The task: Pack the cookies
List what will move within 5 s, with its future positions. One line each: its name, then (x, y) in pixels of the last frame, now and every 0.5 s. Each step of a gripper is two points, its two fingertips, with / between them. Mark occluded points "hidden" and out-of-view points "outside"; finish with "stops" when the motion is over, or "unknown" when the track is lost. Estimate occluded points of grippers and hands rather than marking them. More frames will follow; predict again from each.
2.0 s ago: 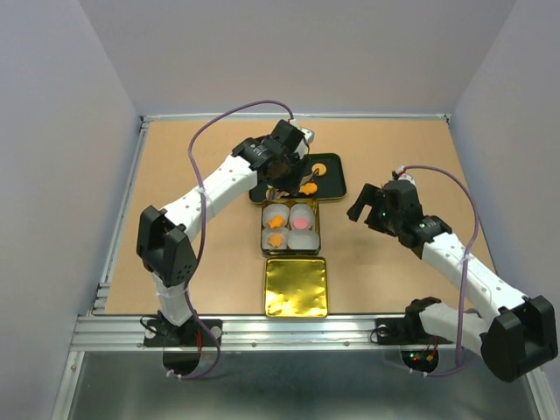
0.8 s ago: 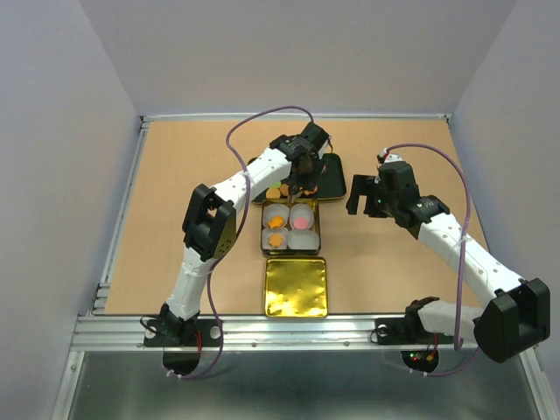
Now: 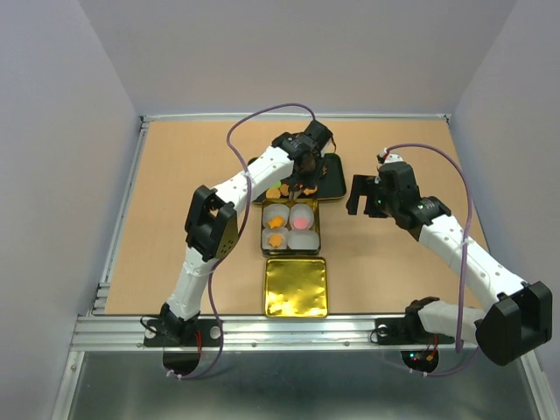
metal tongs: (309, 180) (304, 175) (291, 186) (287, 205) (289, 228) (287, 238) (278, 255) (279, 252) (284, 245) (287, 238) (277, 207)
round orange cookie: (319, 169) (316, 164) (303, 174) (301, 190) (304, 211) (304, 224) (301, 242) stops
robot's left gripper: (299, 183)/(311, 188) (296, 180)/(307, 184) (278, 181)/(290, 184) (272, 210)/(284, 214) (277, 232)/(289, 237) (274, 241)/(285, 247) (266, 257)/(277, 263) (266, 255)/(278, 261) (270, 248)/(285, 255) (272, 242)/(289, 250) (261, 212)/(280, 218)

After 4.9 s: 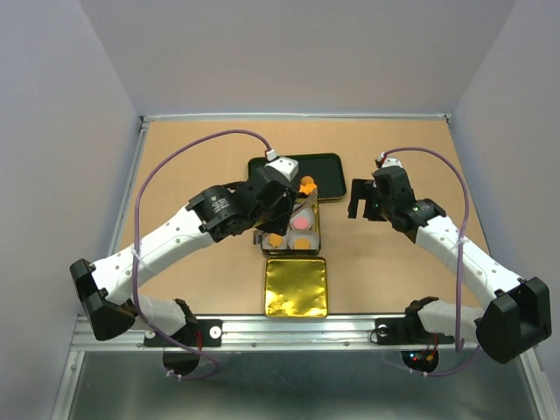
metal tongs: (288, 213) (235, 182) (212, 169) (211, 179) (211, 185) stops
robot's left gripper: (268, 216)/(287, 223) (223, 188)/(241, 189) (207, 181)/(222, 179) (203, 186)/(218, 186) (199, 196)/(222, 195) (194, 191)/(221, 188) (191, 186)/(219, 180) (171, 177)/(199, 163) (196, 199)/(220, 191) (212, 209)/(234, 204) (216, 211)/(238, 205)
robot's right gripper: (350, 208)/(380, 209) (349, 208)/(379, 209) (343, 212)/(373, 211) (342, 215)/(372, 213) (341, 218)/(371, 216) (333, 224)/(362, 223) (337, 233)/(364, 237) (336, 246)/(364, 252) (332, 270)/(353, 274) (324, 280)/(341, 283) (321, 285)/(324, 285)

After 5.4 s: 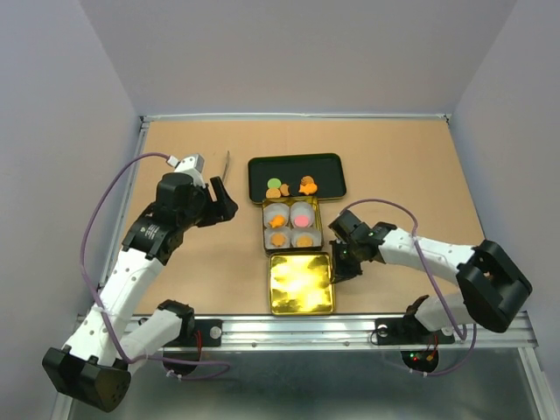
decorated tin lid with gold inside: (301, 283) (294, 242) (283, 215) (279, 204) (278, 201) (269, 190) (249, 170) (242, 148) (248, 140) (248, 138) (245, 132)
robot's left gripper: (214, 210)/(237, 206) (221, 202)/(243, 201) (232, 198)/(253, 200) (243, 200)/(257, 203) (252, 201)/(253, 201) (252, 195)/(254, 195) (227, 173)/(230, 174) (211, 146)/(215, 147) (220, 148)/(224, 150) (224, 147)/(227, 149) (232, 143)/(234, 145)
robot's right gripper: (330, 282)/(330, 282) (330, 245)/(330, 245) (314, 214)/(314, 214) (312, 210)/(312, 210) (310, 205)/(310, 205) (297, 198)/(321, 204) (292, 172)/(316, 180) (262, 116)/(277, 138) (251, 97)/(260, 124) (250, 102)/(257, 123) (249, 115)/(253, 127)

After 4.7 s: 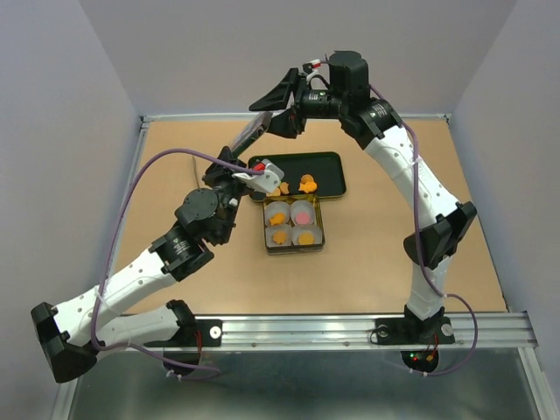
decorated tin lid with gold inside: (248, 137) (243, 129) (239, 128) (246, 134) (300, 111) (321, 141) (320, 165) (317, 188) (313, 214) (312, 220) (310, 226)
robot's left gripper: (227, 147)/(230, 149) (232, 143)/(235, 145) (224, 139)/(236, 149) (211, 138)/(239, 157) (196, 138)/(232, 154) (203, 129)/(244, 139) (223, 152)/(248, 149) (241, 182)/(259, 178) (243, 206)/(260, 200) (245, 212)/(262, 206) (245, 217)/(262, 210)
robot's right gripper: (249, 109)/(256, 128) (251, 119)/(252, 124) (251, 122)/(252, 126) (260, 128)/(262, 132) (309, 105)/(310, 109) (328, 137)/(329, 141) (332, 170)/(333, 173) (332, 193)/(331, 195) (328, 213)/(327, 215) (325, 219)/(325, 221) (325, 226)/(325, 231)

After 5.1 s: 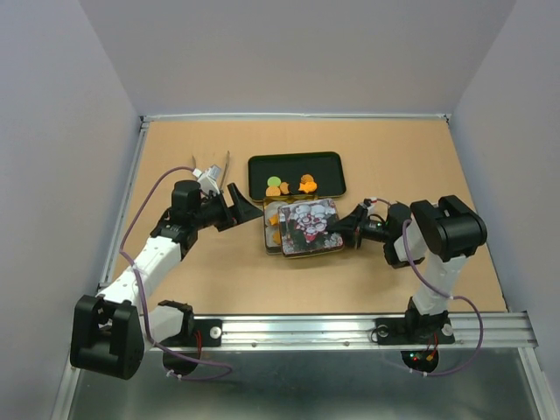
decorated tin lid with gold inside: (310, 228) (310, 229) (309, 229) (308, 224) (311, 222) (315, 226) (300, 222) (295, 220) (292, 220) (292, 216) (291, 214)
robot's left gripper: (245, 218)/(262, 212) (245, 221)/(262, 214) (244, 233)/(262, 226) (246, 232)/(263, 226) (247, 233)/(264, 227) (248, 231)/(265, 226) (254, 233)/(270, 229) (256, 238)/(272, 233) (256, 238)/(272, 234) (262, 234)/(278, 231) (263, 233)/(279, 231)
robot's right gripper: (325, 227)/(325, 234) (325, 227)/(325, 238) (325, 227)/(325, 240) (325, 217)/(326, 227) (327, 225)/(336, 234) (326, 225)/(336, 235) (311, 223)/(322, 232) (307, 222)/(318, 231) (304, 221)/(316, 231) (303, 215)/(317, 226) (301, 213)/(316, 225)

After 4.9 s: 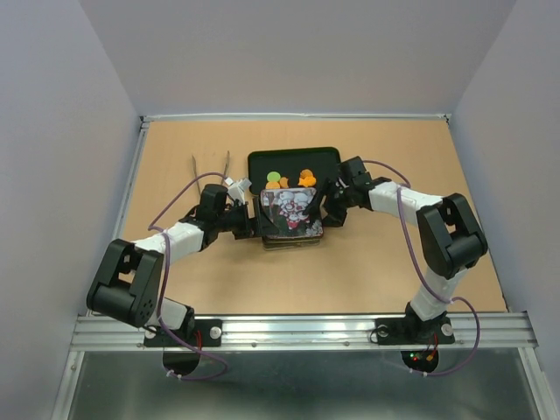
decorated tin lid with gold inside: (291, 214) (290, 214) (288, 212) (288, 212) (287, 213) (283, 221) (278, 227) stops
square cookie tin with paper cups: (291, 220) (290, 219) (290, 218) (290, 217) (289, 219) (284, 226) (280, 232) stops
robot's left gripper: (262, 233)/(279, 230) (263, 233)/(280, 230) (264, 233)/(280, 230) (265, 233)/(277, 230) (263, 235)/(275, 232) (260, 242)/(270, 240) (251, 246)/(271, 242) (248, 225)/(259, 224) (252, 234)/(252, 234) (258, 240)/(258, 240) (255, 238)/(255, 238)
robot's right gripper: (302, 214)/(316, 225) (299, 214)/(315, 224) (297, 212)/(315, 220) (295, 211)/(314, 219) (295, 213)/(313, 219) (291, 219)/(311, 226) (287, 225)/(307, 232) (288, 228)/(308, 234) (287, 228)/(311, 235) (290, 225)/(315, 231) (286, 223)/(311, 229)

